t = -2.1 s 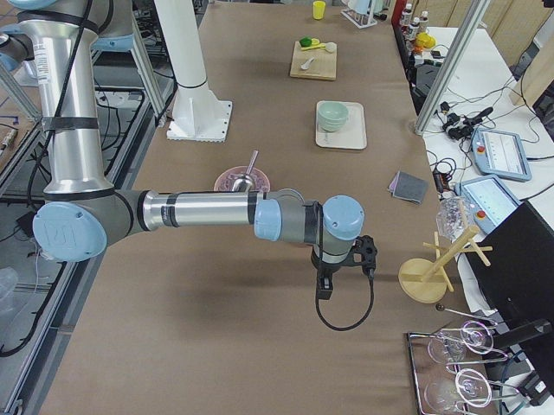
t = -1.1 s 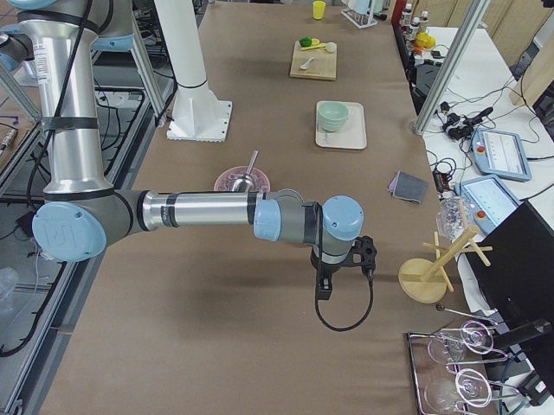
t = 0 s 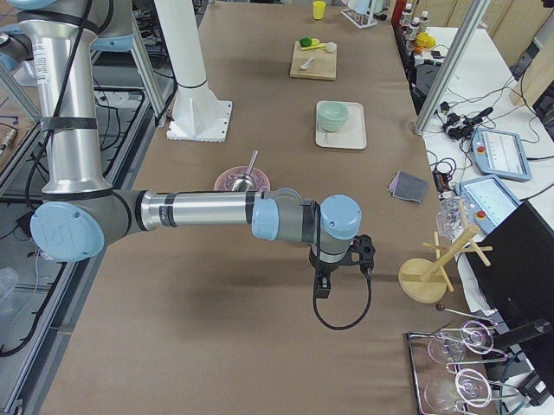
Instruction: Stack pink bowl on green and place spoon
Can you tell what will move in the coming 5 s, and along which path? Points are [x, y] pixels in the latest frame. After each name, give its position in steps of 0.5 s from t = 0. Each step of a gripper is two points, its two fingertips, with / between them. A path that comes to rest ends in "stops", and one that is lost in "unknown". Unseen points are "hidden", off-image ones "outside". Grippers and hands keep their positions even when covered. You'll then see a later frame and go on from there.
small pink bowl: hidden hidden hidden hidden hidden [314, 231] [314, 231] [317, 225] [331, 192] [334, 163] [334, 134]
right gripper: [322, 298]/[322, 291] [319, 294]/[319, 287] [317, 289]/[317, 283] [314, 284]/[314, 276] [310, 275]/[310, 264] [306, 265]/[306, 253] [308, 260]/[308, 248] [316, 252]/[316, 242] [325, 214]/[327, 207] [326, 181]/[328, 175] [325, 149]/[328, 144]

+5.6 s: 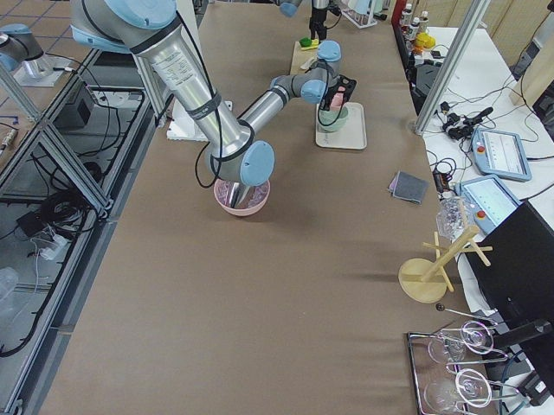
right gripper: [324, 110]/[327, 106] [322, 111]/[326, 107] [321, 112]/[327, 107] [321, 112]/[329, 105] [323, 112]/[329, 103] [324, 112]/[330, 103] [324, 126]/[330, 117] [324, 138]/[330, 129] [325, 148]/[330, 139] [327, 166]/[331, 156] [334, 206]/[336, 195]
left gripper: [313, 40]/[323, 41] [312, 44]/[323, 46] [307, 52]/[318, 55] [304, 57]/[315, 60] [305, 60]/[313, 62] [307, 63]/[311, 64] [317, 65]/[320, 66] [325, 72]/[329, 73] [332, 82]/[336, 82] [335, 82]/[339, 82] [326, 51]/[330, 51]

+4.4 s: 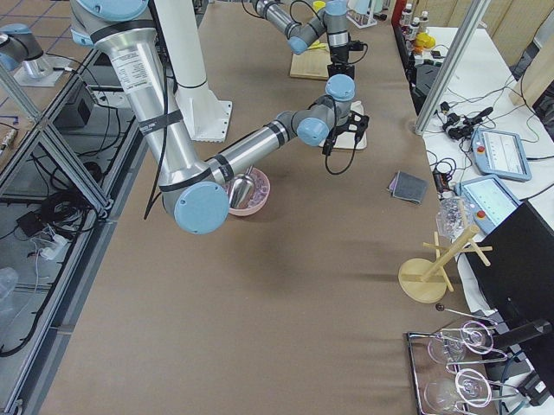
right gripper: [325, 156]/[330, 146] [332, 196]/[335, 185] [339, 234]/[339, 223] [340, 257]/[340, 247] [342, 279]/[341, 271] [342, 286]/[341, 279] [341, 283]/[340, 276] [342, 282]/[341, 275] [340, 282]/[339, 275] [333, 283]/[333, 276] [329, 284]/[328, 277]
left gripper: [338, 89]/[342, 89] [329, 59]/[332, 59] [320, 31]/[323, 31] outside outside outside outside outside outside outside outside

